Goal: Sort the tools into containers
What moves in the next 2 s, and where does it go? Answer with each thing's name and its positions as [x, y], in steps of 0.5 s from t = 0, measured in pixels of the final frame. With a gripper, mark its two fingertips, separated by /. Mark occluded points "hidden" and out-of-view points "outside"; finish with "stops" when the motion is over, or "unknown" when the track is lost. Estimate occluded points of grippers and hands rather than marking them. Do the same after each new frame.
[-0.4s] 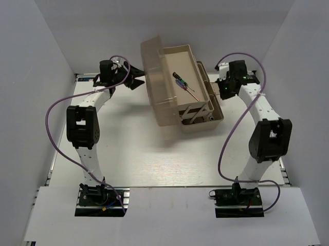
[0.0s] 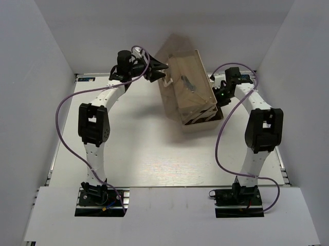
beige toolbox with translucent lid: [188, 86] [195, 90] [196, 91] [194, 91] [192, 91]
green and black screwdriver: [188, 84] [199, 84] [200, 85] [197, 86] [192, 92]
blue and red screwdriver: [193, 92] [197, 96] [197, 98] [195, 98] [193, 98]
robot's left gripper: [164, 74]/[167, 67] [169, 77]/[171, 69] [154, 85]/[162, 77] [140, 113]/[151, 107] [135, 114]/[148, 109]
robot's right gripper: [213, 108]/[213, 108] [232, 94]/[232, 94] [222, 112]/[222, 112] [218, 111]/[218, 111] [221, 118]/[233, 113]

